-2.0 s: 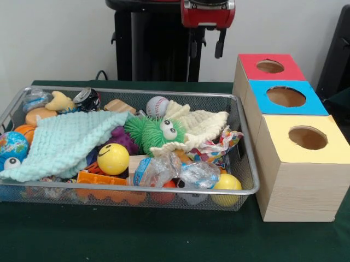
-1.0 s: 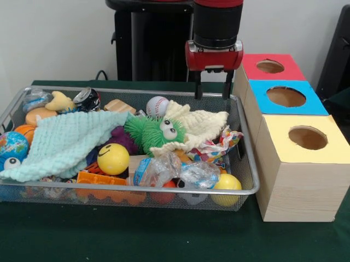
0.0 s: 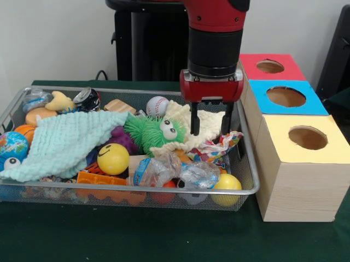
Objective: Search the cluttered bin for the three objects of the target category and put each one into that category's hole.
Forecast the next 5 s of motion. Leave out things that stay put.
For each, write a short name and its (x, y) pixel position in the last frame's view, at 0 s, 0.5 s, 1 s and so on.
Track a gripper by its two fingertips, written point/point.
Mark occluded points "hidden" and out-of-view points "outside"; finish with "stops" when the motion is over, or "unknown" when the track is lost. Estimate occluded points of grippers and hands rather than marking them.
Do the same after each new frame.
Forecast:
colorful polka-dot cloth: (216, 147) (216, 147) (215, 147) (214, 148) (211, 147) (210, 147) (211, 146) (211, 144) (222, 129) (237, 92) (257, 63)
gripper: (217, 134)/(196, 135) (223, 141)/(201, 142) (232, 146)/(211, 148) (217, 147)/(198, 147) (204, 147)/(185, 146) (204, 146)/(184, 145) (196, 146)/(196, 146) (196, 145)/(196, 145) (210, 114)/(210, 114) (227, 68)/(227, 68) (248, 25)/(248, 25)

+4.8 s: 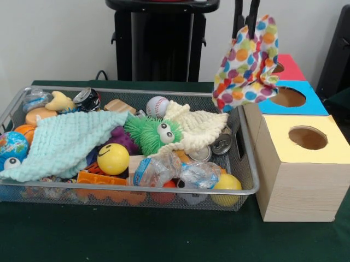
colorful polka-dot cloth: (247, 67) (273, 58) (300, 61) (321, 92) (329, 119) (328, 127) (327, 127) (323, 124) (317, 121) (311, 121) (316, 126)
gripper: (238, 40)/(238, 40) (263, 14)/(263, 14) (296, 30)/(296, 30) (323, 62)/(323, 62) (334, 87)/(334, 87) (331, 103)/(331, 103) (329, 109)/(329, 109) (311, 114)/(311, 114) (291, 118)/(291, 118) (285, 121)/(285, 121) (292, 123)/(292, 123)

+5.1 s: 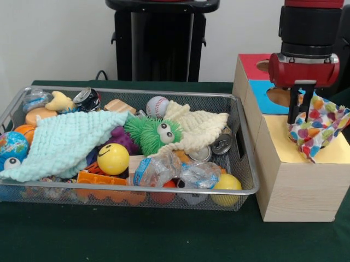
gripper: (292, 124)/(292, 124) (299, 127)/(299, 127) (297, 137)/(297, 137) (298, 144)/(298, 144) (301, 153)/(301, 153) (301, 154)/(301, 154) (301, 154)/(301, 154) (301, 154)/(301, 154) (306, 155)/(292, 154) stops

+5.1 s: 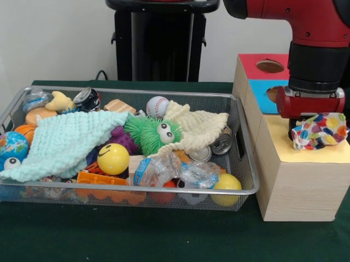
gripper: (307, 153)/(291, 153) (311, 130)/(295, 130) (320, 104)/(297, 103) (320, 99)/(302, 99) (314, 96)/(314, 96) (327, 85)/(327, 85) (338, 81)/(338, 81) (334, 84)/(334, 84) (325, 93)/(325, 93) (320, 108)/(320, 108) (328, 118)/(328, 118)

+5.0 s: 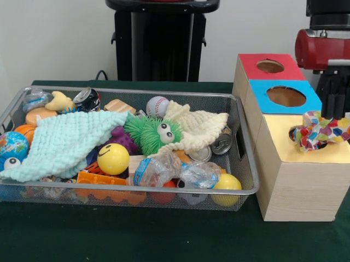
colorful polka-dot cloth: (322, 130) (322, 130) (322, 129) (317, 129) (315, 129) (313, 131) (312, 138) (312, 141) (312, 140) (312, 132) (313, 132)
gripper: (328, 118)/(328, 118) (329, 131)/(329, 131) (313, 142)/(313, 142) (300, 139)/(300, 139) (294, 138)/(294, 138) (293, 141)/(293, 141) (289, 170)/(289, 170) (293, 175)/(293, 175) (292, 173)/(292, 173) (298, 142)/(298, 142) (300, 126)/(300, 126)

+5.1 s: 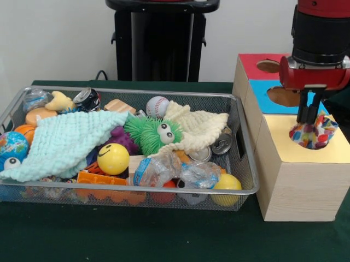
gripper: (302, 123)/(302, 123) (306, 118)/(306, 118) (310, 114)/(310, 114) (307, 121)/(307, 121) (305, 149)/(305, 149) (300, 162)/(300, 162) (305, 138)/(305, 138) (323, 114)/(323, 114) (329, 96)/(329, 96) (282, 87)/(282, 87) (204, 89)/(204, 89)

